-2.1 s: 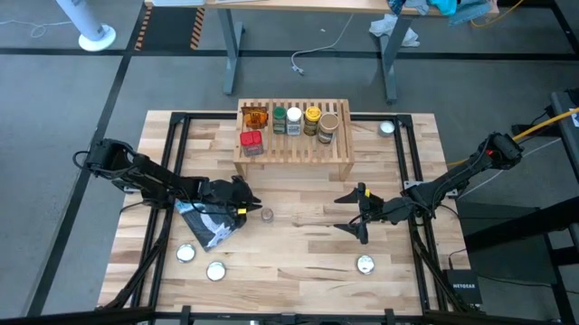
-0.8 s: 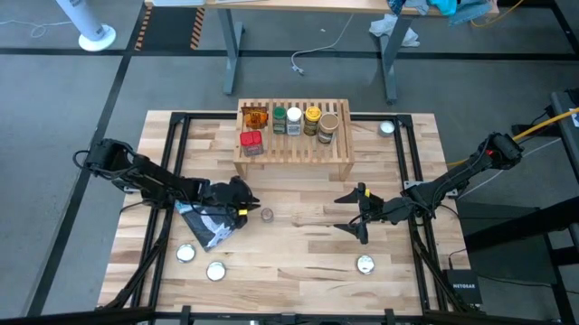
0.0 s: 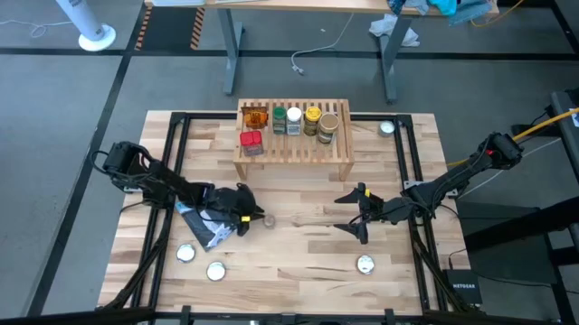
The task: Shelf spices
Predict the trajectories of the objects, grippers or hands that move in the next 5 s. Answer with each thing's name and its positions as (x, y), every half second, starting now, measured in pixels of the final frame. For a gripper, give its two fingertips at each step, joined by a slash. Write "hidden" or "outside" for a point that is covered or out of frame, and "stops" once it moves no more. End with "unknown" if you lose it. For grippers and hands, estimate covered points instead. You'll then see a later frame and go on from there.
small clear spice jar: (269, 221) (271, 225) (273, 229) (274, 231) (274, 231) (274, 231) (274, 231) (274, 231) (275, 230) (284, 221) (293, 207)
robot's left gripper: (265, 212)/(265, 216) (268, 225)/(268, 229) (266, 229)/(266, 233) (262, 228)/(262, 232) (257, 232)/(255, 244) (267, 226)/(267, 243) (276, 221)/(276, 237) (280, 222)/(281, 238) (281, 225)/(281, 236) (288, 225)/(287, 235) (300, 203)/(300, 214)

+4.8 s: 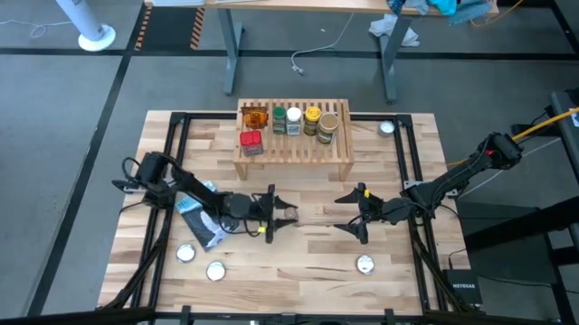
small clear spice jar: (290, 214) (296, 193) (297, 168) (296, 153) stops
robot's left gripper: (297, 210)/(297, 220) (301, 192)/(301, 202) (303, 162)/(305, 173) (301, 147)/(304, 157) (298, 143)/(301, 153) (299, 144)/(302, 155) (299, 142)/(303, 157) (300, 137)/(305, 154) (297, 137)/(300, 157) (242, 168)/(241, 187) (208, 177)/(207, 194)

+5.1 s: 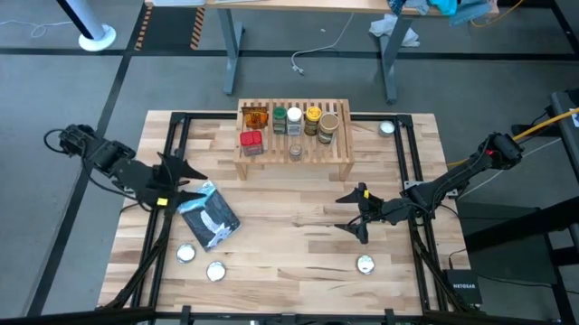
robot's left gripper: (208, 178)/(207, 194) (208, 187)/(206, 201) (214, 195)/(210, 208) (218, 208)/(211, 223) (217, 204)/(211, 219) (222, 194)/(219, 209) (225, 179)/(225, 194) (227, 183)/(227, 197) stops
robot's right gripper: (334, 225)/(335, 202) (337, 222)/(338, 200) (347, 200)/(347, 179) (361, 187)/(359, 169) (360, 197)/(358, 179) (362, 197)/(359, 178) (360, 190)/(360, 172) (360, 189)/(360, 172) (360, 189)/(360, 172) (360, 189)/(360, 172) (360, 199)/(359, 176)

